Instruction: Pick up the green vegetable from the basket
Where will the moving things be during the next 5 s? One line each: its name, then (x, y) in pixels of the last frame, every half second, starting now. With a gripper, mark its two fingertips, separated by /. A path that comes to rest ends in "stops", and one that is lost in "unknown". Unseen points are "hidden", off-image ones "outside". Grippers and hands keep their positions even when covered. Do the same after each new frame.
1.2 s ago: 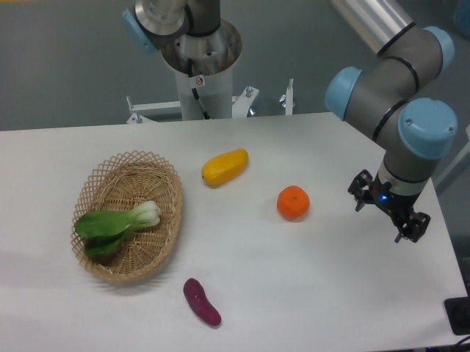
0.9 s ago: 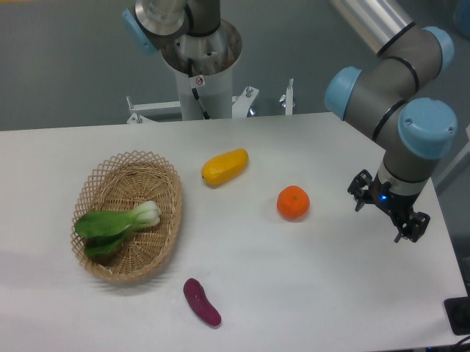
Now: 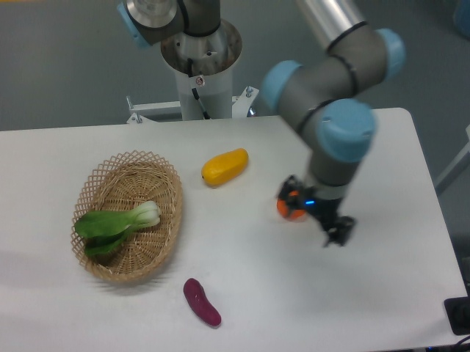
green bok choy: (114, 227) (114, 227) (114, 227) (114, 227) (113, 228) (168, 232) (239, 236) (310, 241) (355, 234) (370, 227) (371, 226)
gripper: (327, 241)/(292, 214) (209, 253)/(179, 224) (146, 241)/(122, 212) (137, 239)/(115, 210) (125, 234)/(118, 226) (135, 223)/(132, 220) (216, 228)/(212, 225) (316, 240)/(312, 238) (364, 231)/(360, 229) (378, 223)/(374, 219) (379, 222)/(374, 219)

